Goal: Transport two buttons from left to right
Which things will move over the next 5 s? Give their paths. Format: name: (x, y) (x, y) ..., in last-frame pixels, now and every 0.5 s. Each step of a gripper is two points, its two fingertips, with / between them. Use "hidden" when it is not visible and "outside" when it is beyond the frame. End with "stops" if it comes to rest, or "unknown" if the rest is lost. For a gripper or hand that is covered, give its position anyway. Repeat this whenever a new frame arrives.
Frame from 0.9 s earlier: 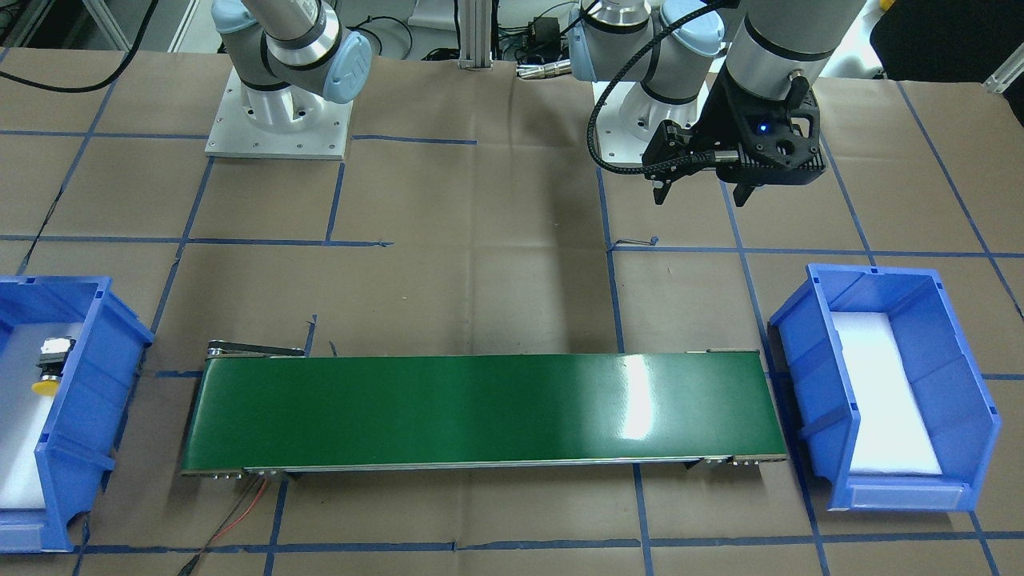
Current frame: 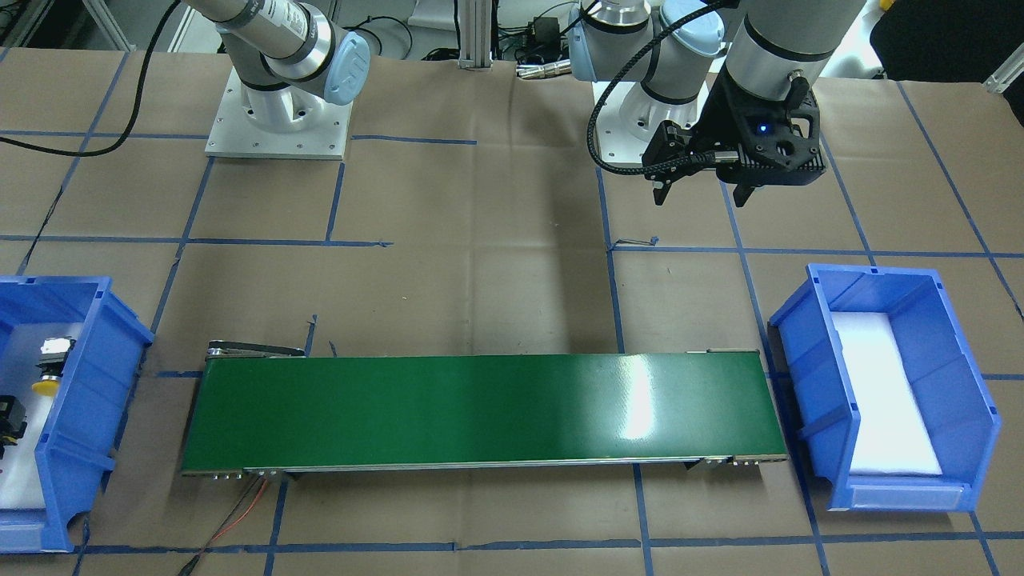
robot's right gripper: (19, 432)/outside (32, 434)/outside (34, 433)/outside outside (81, 344)/outside (247, 245)/(168, 246) (294, 218)/(213, 219) (300, 219)/(219, 217) (291, 220)/(210, 217) (287, 219)/(204, 217) (284, 217)/(201, 215)

